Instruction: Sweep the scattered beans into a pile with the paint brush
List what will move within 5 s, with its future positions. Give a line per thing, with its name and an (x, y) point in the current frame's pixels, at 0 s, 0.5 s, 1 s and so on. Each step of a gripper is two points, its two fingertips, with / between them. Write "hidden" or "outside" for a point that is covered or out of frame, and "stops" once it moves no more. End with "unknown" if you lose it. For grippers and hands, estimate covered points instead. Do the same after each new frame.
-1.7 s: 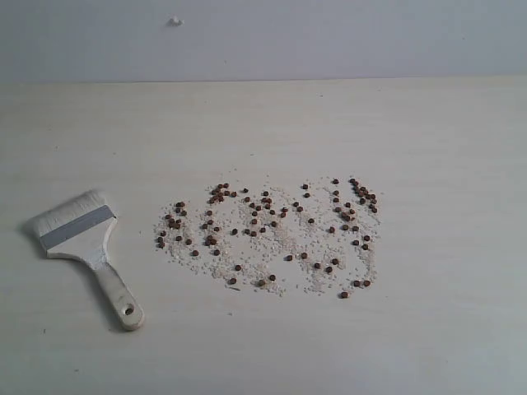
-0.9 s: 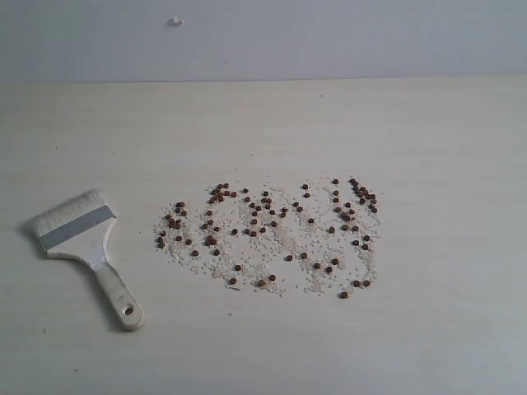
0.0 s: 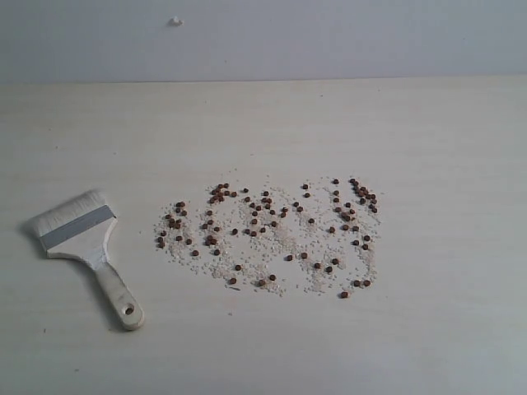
robot's left gripper: outside outside outside outside outside (67, 244)/(87, 249) (60, 197)/(76, 196) (96, 253)/(112, 245) (135, 246)/(148, 234) (135, 246)/(149, 234) (136, 229)/(148, 216)

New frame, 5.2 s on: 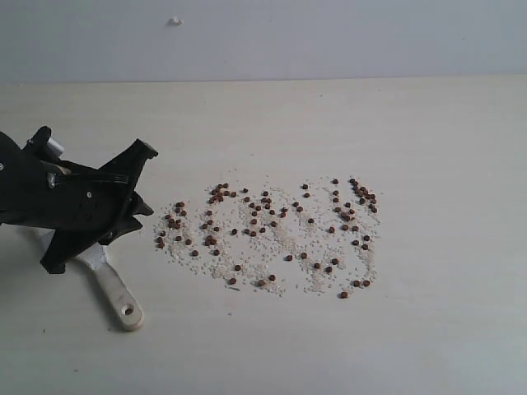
robot's left gripper: (137, 226)/(148, 213) (148, 203)/(155, 190) (152, 203)/(152, 202) (118, 217)/(118, 216) (94, 236)/(94, 236) (89, 236)/(89, 235) (103, 261)/(119, 239) (64, 280)/(95, 246) (84, 285)/(115, 253) (82, 277)/(112, 248) (91, 275)/(113, 254)

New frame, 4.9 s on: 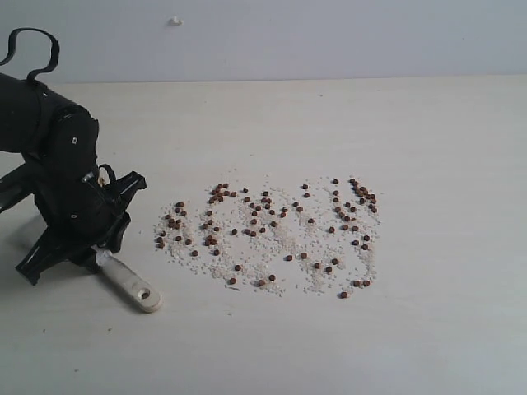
white paint brush: (82, 244) (82, 229) (84, 208) (88, 177) (92, 146) (94, 146) (94, 144) (100, 139) (105, 128) (132, 117) (125, 120)
robot's left gripper: (90, 274)/(111, 254) (97, 259)/(117, 236) (98, 232)/(118, 208) (73, 196)/(102, 176) (84, 172)/(114, 157) (91, 165)/(122, 153) (90, 165)/(122, 152) (89, 158)/(121, 148) (85, 137)/(117, 149) (116, 117)/(142, 136) (98, 123)/(124, 139)

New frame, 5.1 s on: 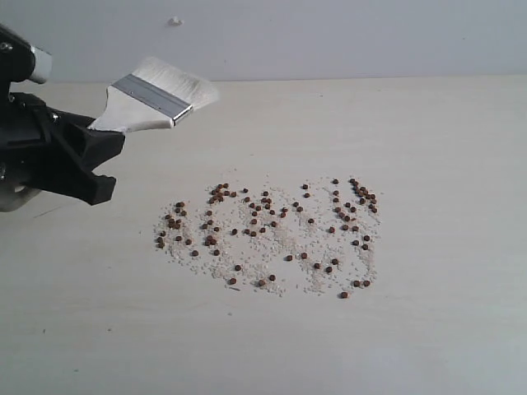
white paint brush: (122, 121) (108, 129) (99, 131) (84, 122) (56, 149) (49, 153) (84, 154) (124, 137) (133, 134) stops
robot's left gripper: (96, 126)/(122, 142) (83, 137)/(110, 147) (76, 137)/(104, 146) (70, 132)/(98, 141) (27, 151)/(58, 161) (10, 152)/(32, 174) (50, 149)/(67, 169) (106, 124)/(123, 139) (105, 134)/(122, 148) (113, 134)/(131, 147) (112, 134)/(129, 147)
robot's right gripper: outside outside outside outside (504, 97)/(504, 97) (361, 102)/(361, 102) (284, 139)/(286, 137) (241, 203)/(262, 150) (217, 178)/(238, 115) (202, 202)/(219, 134) (217, 186)/(240, 123)

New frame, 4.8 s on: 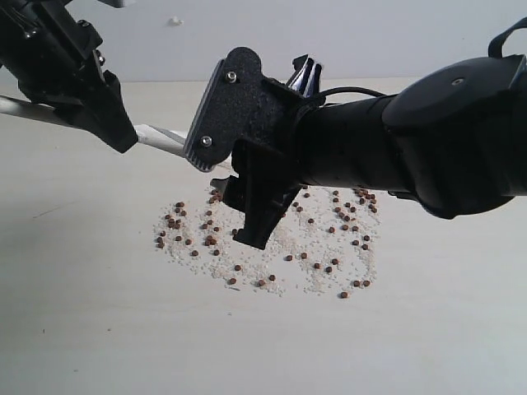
robot's left gripper: (114, 134)/(131, 147) (112, 134)/(129, 147) (111, 134)/(129, 147) (115, 129)/(133, 141) (115, 129)/(133, 141) (115, 129)/(133, 141) (115, 129)/(133, 141) (115, 129)/(133, 142) (114, 130)/(132, 142) (116, 127)/(133, 139) (104, 78)/(136, 104)
robot's right gripper: (219, 185)/(242, 121) (215, 187)/(240, 124) (204, 193)/(228, 127) (167, 190)/(190, 125) (172, 174)/(194, 116) (172, 173)/(194, 116) (172, 172)/(196, 116) (173, 170)/(197, 117) (178, 156)/(188, 134) (178, 156)/(188, 134) (173, 153)/(178, 142)

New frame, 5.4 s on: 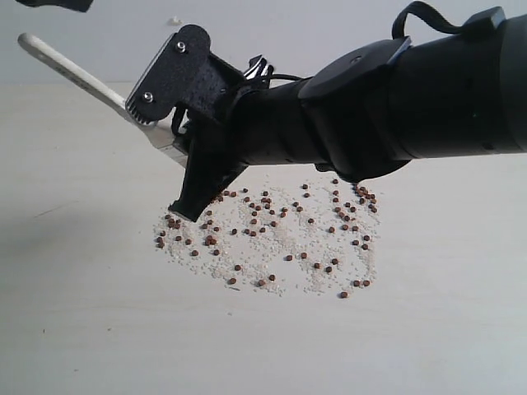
white paint brush: (144, 127) (187, 89) (233, 82) (237, 89) (240, 105) (241, 106) (238, 107) (220, 114) (209, 120) (206, 122) (197, 124)
robot's left gripper: outside/(92, 6) outside outside outside (27, 126)/(27, 126) (73, 130)/(73, 130) (108, 152)/(108, 152) (148, 199)/(148, 199) (155, 179)/(156, 179) (175, 186)/(177, 192) (158, 146)/(184, 191)
robot's right gripper: (179, 147)/(185, 137) (204, 110)/(211, 100) (250, 102)/(259, 93) (247, 100)/(257, 91) (260, 130)/(269, 120) (259, 131)/(268, 121) (271, 121)/(280, 111) (254, 154)/(260, 143) (237, 141)/(243, 130) (231, 149)/(237, 138) (222, 156)/(228, 144)

